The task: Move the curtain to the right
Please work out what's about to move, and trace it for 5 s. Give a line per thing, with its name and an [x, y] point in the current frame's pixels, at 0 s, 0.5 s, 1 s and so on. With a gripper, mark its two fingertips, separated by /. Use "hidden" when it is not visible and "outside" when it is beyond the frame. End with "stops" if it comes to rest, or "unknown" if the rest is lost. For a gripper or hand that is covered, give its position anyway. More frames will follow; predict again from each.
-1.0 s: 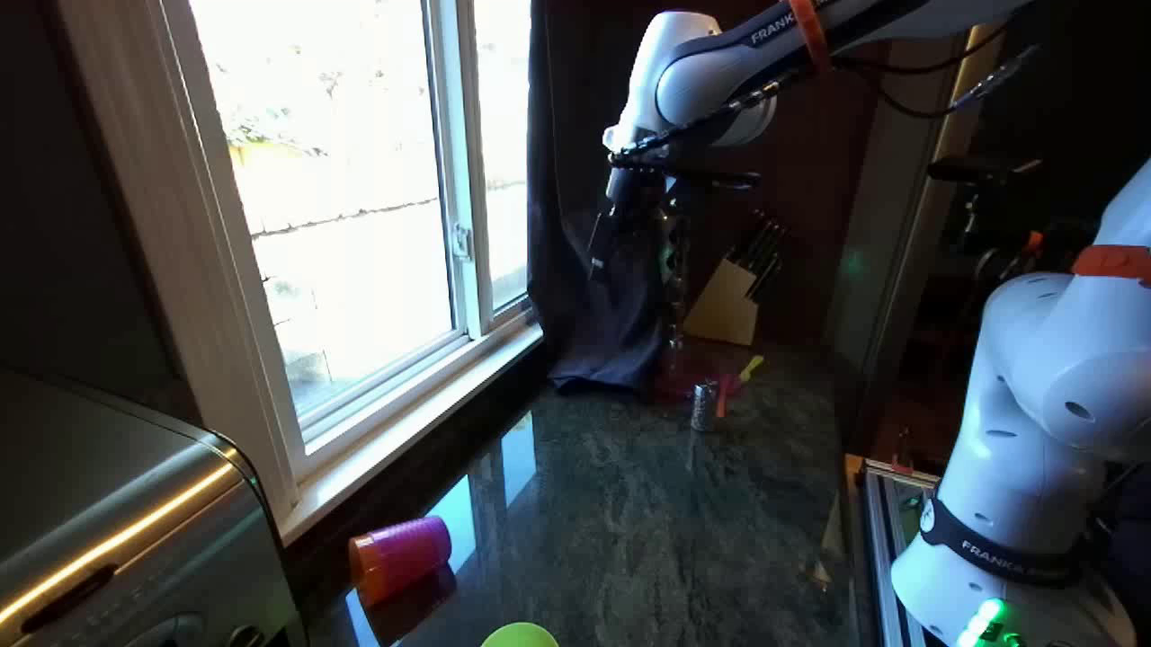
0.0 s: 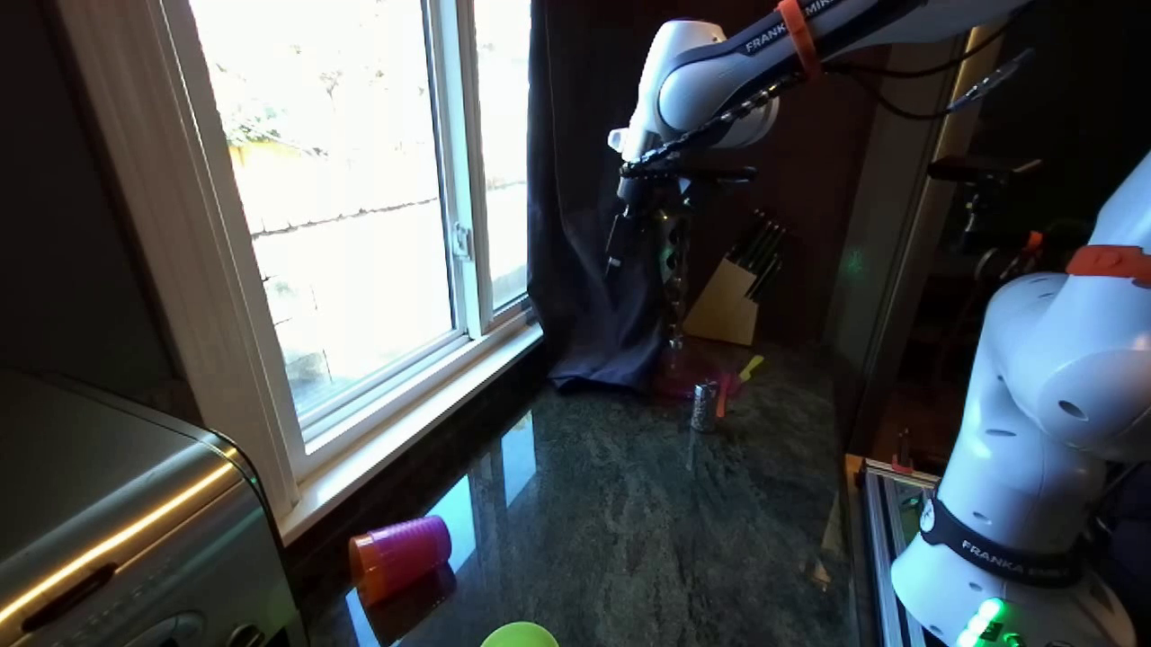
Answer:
dark curtain: [590, 219] [590, 219] [590, 219] [590, 219] [589, 219] [587, 219] [578, 215] [568, 208] [567, 203] stops
gripper: [627, 261]/[612, 279] [661, 251]/[650, 267] [672, 265]/[660, 283] [657, 267]/[638, 281] [647, 259]/[629, 273] [629, 272]/[623, 276] [589, 271]/[589, 271] [536, 221]/[535, 221] [526, 219]/[526, 219] [528, 214]/[527, 214] [548, 221]/[548, 221]

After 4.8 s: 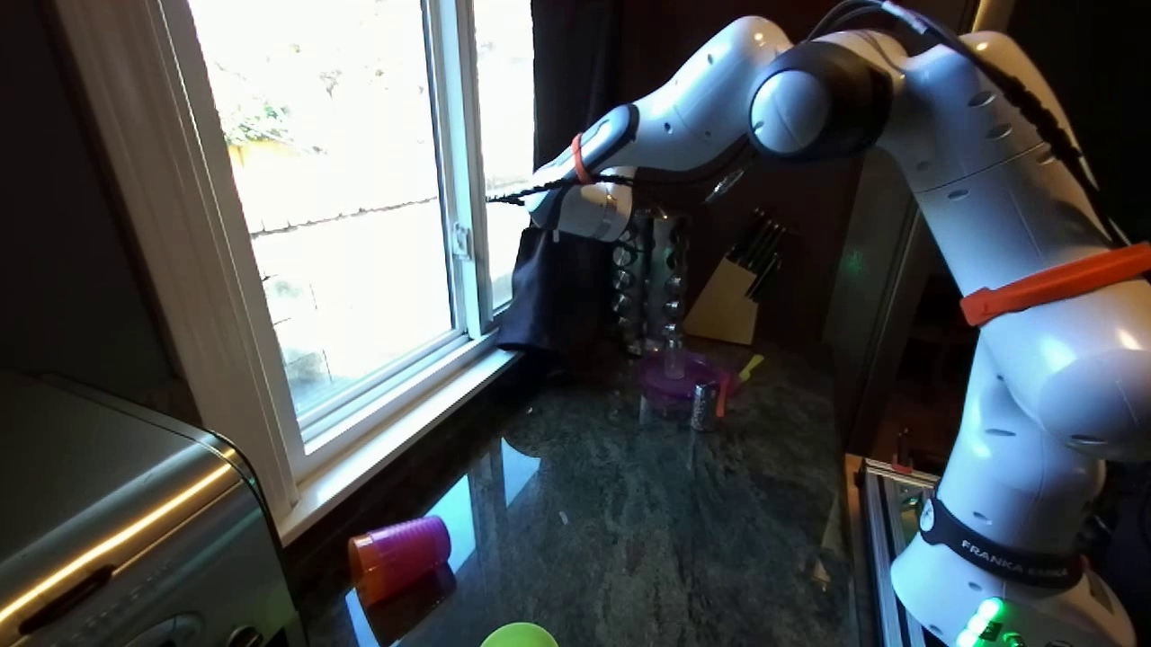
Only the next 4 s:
gripper: [538, 222]/[537, 222] [563, 212]/[562, 212] [567, 205]/[567, 205] [574, 209]/[560, 209] [576, 213]/[543, 221] [558, 215]/[525, 227] [557, 230]/[526, 239] [605, 240]/[576, 250] [624, 233]/[595, 245]

